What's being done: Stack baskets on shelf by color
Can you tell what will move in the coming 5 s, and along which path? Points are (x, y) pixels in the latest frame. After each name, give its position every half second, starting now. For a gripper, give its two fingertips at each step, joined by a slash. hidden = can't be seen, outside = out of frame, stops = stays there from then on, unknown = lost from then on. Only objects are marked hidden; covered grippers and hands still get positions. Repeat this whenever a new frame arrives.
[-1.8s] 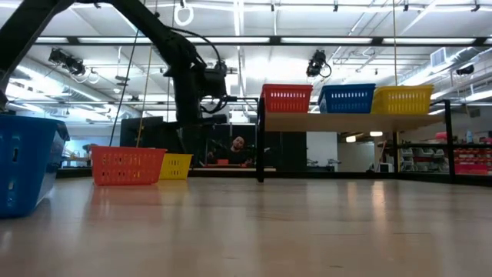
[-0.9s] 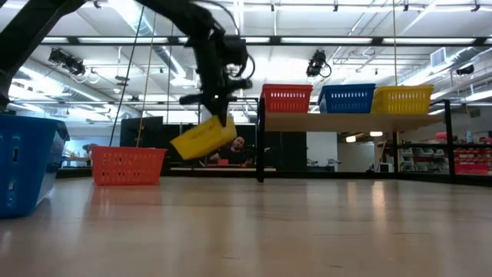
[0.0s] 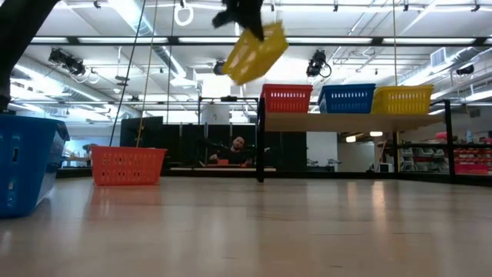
yellow plastic basket: (255, 54) (302, 21) (326, 6) (316, 18) (313, 21) (322, 7) (330, 6) (338, 19) (360, 31) (370, 40) (376, 49)
robot's left gripper: (261, 41)/(261, 41) outside outside (278, 22)/(278, 22) (272, 28)/(272, 28) (279, 10)/(279, 10) (290, 1)/outside outside outside (268, 2)/outside (263, 9)/(270, 3)
robot's right gripper: outside outside outside outside (337, 5)/(347, 27) (342, 17)/(349, 33) (353, 32)/(353, 32) (360, 39)/(360, 39) (382, 46)/(382, 46) (394, 40)/(395, 40) (396, 55)/(398, 55)

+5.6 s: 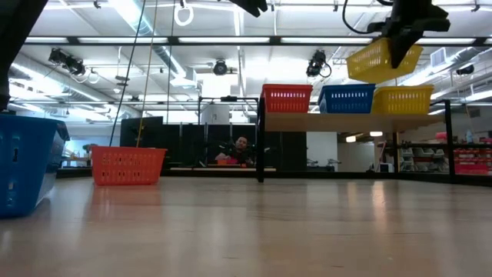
yellow plastic basket: (384, 60) (391, 59) (390, 59) (390, 63) (396, 75) (401, 85) (401, 85) (401, 85) (395, 79) (390, 74) (385, 68)
robot's left gripper: (258, 16)/(265, 10) (255, 16)/(262, 10) (257, 12)/(263, 6) (257, 9)/(264, 2) (257, 10)/(263, 3) (257, 9)/(263, 2) (256, 7)/outside (258, 5)/outside outside stops
robot's right gripper: (391, 68)/(394, 68) (401, 65)/(406, 65) (402, 64)/(407, 64) (402, 59)/(414, 61) (398, 59)/(418, 62) (388, 58)/(412, 60) (400, 55)/(411, 60) (398, 55)/(401, 56) (401, 73)/(400, 73) (402, 63)/(402, 63) (395, 51)/(395, 51)

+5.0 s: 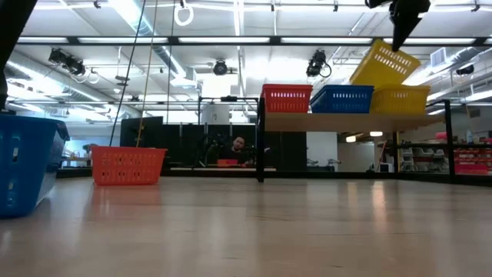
yellow plastic basket: (385, 68) (390, 77) (395, 87) (401, 97) stops
red plastic basket: (128, 165) (128, 165) (128, 165) (128, 165) (128, 165) (128, 165) (128, 165) (139, 157) (194, 112) (249, 68) (275, 62)
robot's left gripper: outside outside outside outside (208, 59)/(216, 54) (164, 116)/(170, 115) (132, 143)/(141, 142) (127, 151)/(127, 151) (196, 68)/(197, 67) (245, 30)/(245, 30) (270, 58)/(271, 58)
robot's right gripper: (395, 51)/(395, 51) (395, 49)/(395, 49) (407, 71)/(406, 70) (407, 70)/(405, 69) (401, 53)/(401, 57) (402, 27)/(403, 33) (404, 25)/(404, 31) (401, 27)/(403, 33) (399, 27)/(401, 33) stops

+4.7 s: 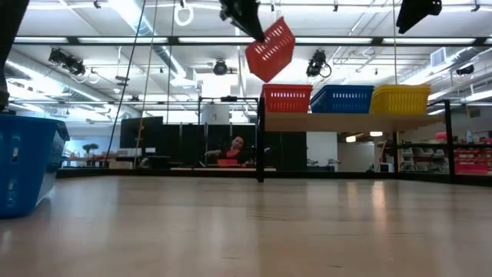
red plastic basket: (271, 50) (278, 70) (286, 90) (288, 94) stops
blue plastic basket: (9, 165) (9, 165) (9, 165) (9, 165) (9, 165) (10, 165) (40, 151) (170, 88) (247, 44) (276, 22) (274, 23)
robot's left gripper: (261, 40)/(261, 40) (272, 60)/(274, 60) (264, 50)/(267, 51) (225, 26)/(230, 19) outside outside (22, 168)/(27, 165) (213, 66)/(213, 65) (262, 22)/(262, 22) (265, 5)/(264, 4) (246, 15)/(246, 15)
robot's right gripper: (397, 26)/(400, 33) (397, 26)/(400, 33) (398, 26)/(400, 33) (394, 14)/(394, 24) outside/(392, 11) outside/(394, 8) outside/(394, 12) outside/(383, 11) (369, 8)/(372, 17) (336, 33)/(341, 42) (301, 10)/(309, 27)

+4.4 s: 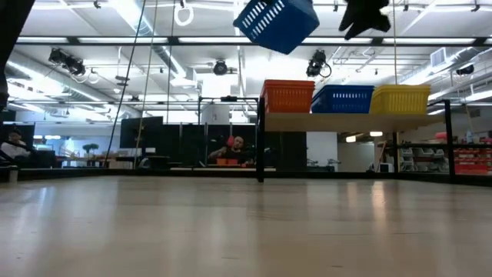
blue plastic basket: (277, 22) (275, 23) (273, 24) (271, 25) (293, 41) (315, 56) (333, 72) (338, 83) (344, 95) (344, 95) (347, 92)
robot's left gripper: (271, 2)/(270, 2) (247, 14)/(246, 14) (249, 13)/(248, 13) (255, 9)/(254, 9) (266, 2)/(263, 2) outside (245, 8)/(246, 4) (243, 14)/(245, 9) stops
robot's right gripper: (341, 29)/(346, 37) (305, 8)/(311, 23) (288, 16)/(296, 34) (297, 32)/(297, 34) (305, 39)/(305, 39) (323, 52)/(323, 52) (337, 60)/(337, 60) (340, 70)/(340, 71) (338, 71)/(337, 75) (330, 70)/(330, 73) (335, 84)/(335, 88)

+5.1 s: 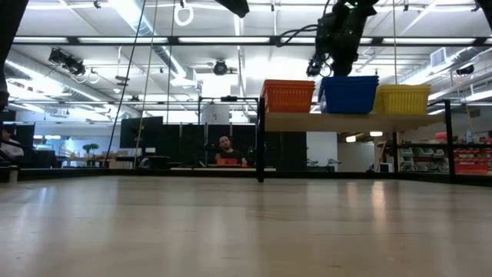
robot's left gripper: (243, 17)/(246, 13) (238, 21)/(242, 16) (232, 31)/(237, 28) (220, 43)/(226, 42) (223, 43)/(230, 41) (223, 43)/(230, 40) (219, 45)/(226, 43) (221, 31)/(226, 25) (208, 28)/(212, 18) (187, 18)/(189, 7) (161, 31)/(161, 31)
robot's right gripper: (335, 84)/(334, 88) (330, 69)/(330, 74) (318, 32)/(320, 43) (337, 46)/(350, 54) (351, 77)/(366, 78) (352, 84)/(366, 84) (345, 78)/(358, 80) (363, 40)/(374, 45) (379, 35)/(382, 40) (387, 36)/(388, 36) (407, 38)/(407, 38)

